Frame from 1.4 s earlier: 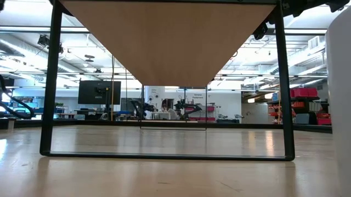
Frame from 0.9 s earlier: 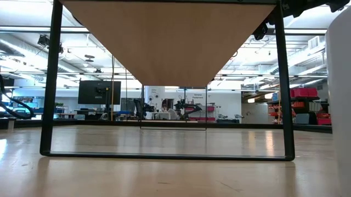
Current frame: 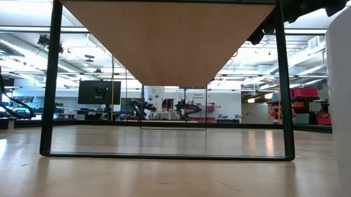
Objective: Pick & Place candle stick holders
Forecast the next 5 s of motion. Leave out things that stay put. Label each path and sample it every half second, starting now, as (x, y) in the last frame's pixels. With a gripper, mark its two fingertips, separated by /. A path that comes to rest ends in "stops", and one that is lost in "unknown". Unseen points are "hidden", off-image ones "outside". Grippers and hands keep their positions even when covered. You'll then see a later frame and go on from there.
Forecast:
robot's left gripper: outside outside outside outside outside (109, 12)/(103, 2) (88, 43)/(80, 36) (86, 54)/(79, 48) (85, 53)/(78, 47) (88, 41)/(83, 32) (93, 42)/(92, 34)
robot's right gripper: (212, 17)/(213, 28) (213, 17)/(213, 29) (213, 18)/(213, 29) (213, 18)/(213, 29) (207, 3)/(210, 17) (219, 18)/(219, 28) (245, 32)/(242, 44) (247, 43)/(243, 55) (248, 38)/(245, 50) outside/(263, 12) outside

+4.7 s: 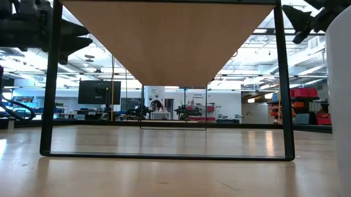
robot's left gripper: (91, 41)/(88, 33) (93, 43)/(93, 36) (94, 48)/(95, 42) (93, 49)/(95, 43) (94, 47)/(95, 41) (93, 43)/(92, 36) (93, 50)/(90, 42) (92, 50)/(87, 41) (92, 47)/(87, 38) stops
robot's right gripper: outside outside outside outside (274, 2)/(265, 16) (260, 45)/(259, 55) stops

